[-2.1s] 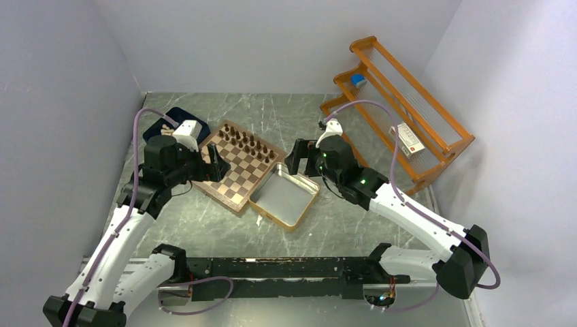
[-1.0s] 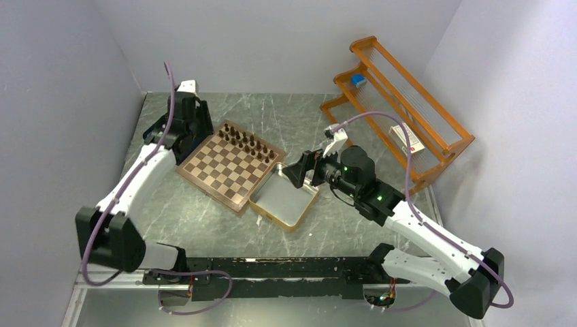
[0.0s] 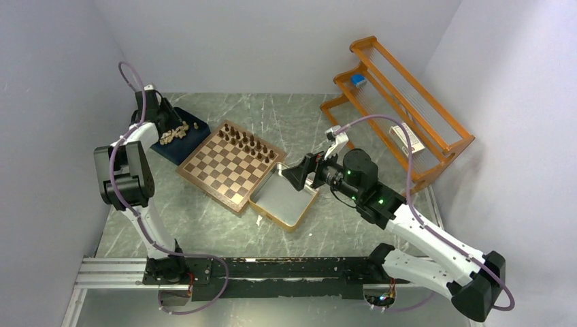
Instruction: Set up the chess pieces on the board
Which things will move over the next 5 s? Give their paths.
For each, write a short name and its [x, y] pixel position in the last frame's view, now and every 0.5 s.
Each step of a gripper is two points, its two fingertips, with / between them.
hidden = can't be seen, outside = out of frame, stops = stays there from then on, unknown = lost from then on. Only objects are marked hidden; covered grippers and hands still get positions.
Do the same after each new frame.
light wooden chess piece: [179, 131] [179, 131] [179, 131] [178, 128] [177, 124] [177, 121] hidden hidden hidden hidden [188, 166]
robot's left gripper: [173, 124]/[180, 120] [179, 131]/[186, 127] [181, 131]/[186, 128] [182, 131]/[186, 129] [181, 128]/[184, 126] [174, 120]/[177, 119] [190, 126]/[192, 125] [199, 161]/[202, 161] [190, 165]/[193, 165] stops

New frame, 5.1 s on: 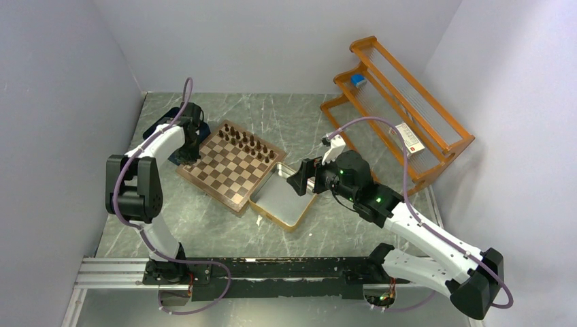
robot's left gripper: [186, 164]/[189, 164] [186, 166]/[190, 166] [186, 164]/[189, 164] [186, 164]/[189, 164] [185, 164]/[190, 165] [182, 156]/[194, 156] [176, 119]/[186, 117] [172, 121]/[179, 119] [176, 123]/[181, 121] [177, 116]/[182, 115] [181, 117]/[186, 117]
robot's right gripper: [288, 179]/[309, 171] [288, 178]/[310, 171] [289, 178]/[311, 171] [290, 178]/[311, 171] [290, 177]/[312, 171] [291, 177]/[312, 170] [293, 177]/[315, 171] [294, 174]/[316, 165] stops

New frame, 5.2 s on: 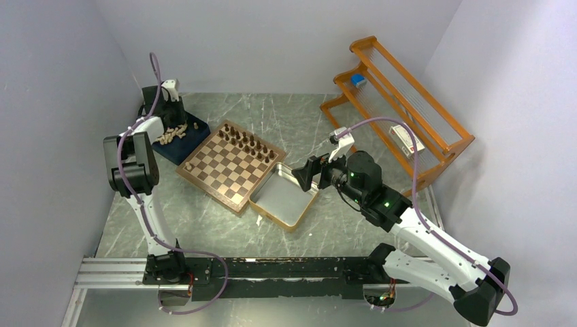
robot's left gripper: [182, 117]/[187, 117] [183, 122]/[189, 122] [184, 123]/[190, 123] [184, 123]/[189, 123] [183, 120]/[185, 120] [174, 108]/[176, 108] [177, 121]/[180, 120] [198, 133]/[201, 133] [192, 149]/[194, 149] stops

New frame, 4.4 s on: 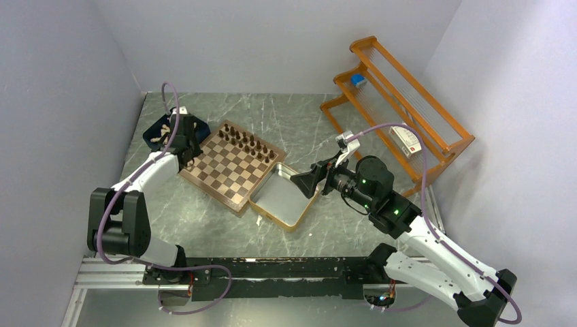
robot's left gripper: [190, 150]/[193, 149] [192, 152]/[195, 151] [193, 155]/[196, 154] [192, 155]/[196, 154] [191, 156]/[196, 155] [192, 157]/[196, 156] [190, 156]/[196, 154] [186, 125]/[193, 123] [181, 121]/[188, 119] [185, 116]/[192, 118] [189, 120]/[195, 122]

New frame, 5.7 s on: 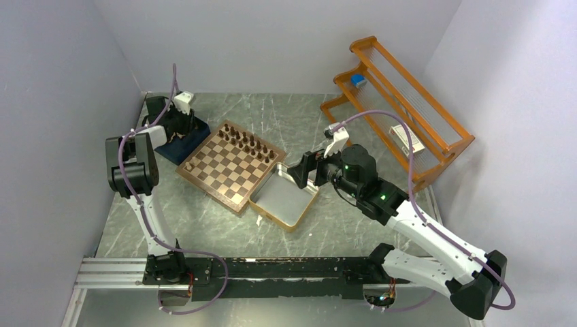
robot's left gripper: [190, 122]/[196, 125] [192, 124]/[197, 126] [193, 124]/[197, 126] [194, 124]/[195, 124] [193, 121]/[197, 123] [194, 122]/[198, 124] [196, 124]/[197, 124] [194, 123]/[196, 124] [190, 115]/[191, 115] [186, 123]/[190, 124] [176, 128]/[182, 128]

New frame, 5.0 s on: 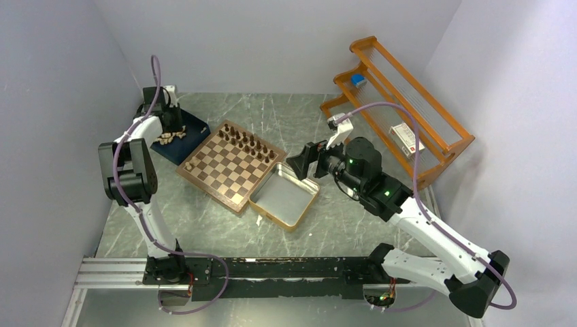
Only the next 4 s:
robot's left gripper: [176, 128]/[182, 128] [179, 131]/[185, 132] [182, 133]/[187, 134] [182, 133]/[187, 134] [183, 136]/[188, 137] [184, 137]/[187, 137] [185, 136]/[188, 136] [180, 123]/[183, 123] [205, 123]/[208, 123]
robot's right gripper: [288, 158]/[311, 150] [286, 159]/[309, 150] [285, 158]/[308, 150] [285, 158]/[308, 149] [286, 157]/[308, 148] [286, 157]/[308, 148] [285, 159]/[306, 150] [283, 162]/[303, 155] [278, 148]/[294, 146]

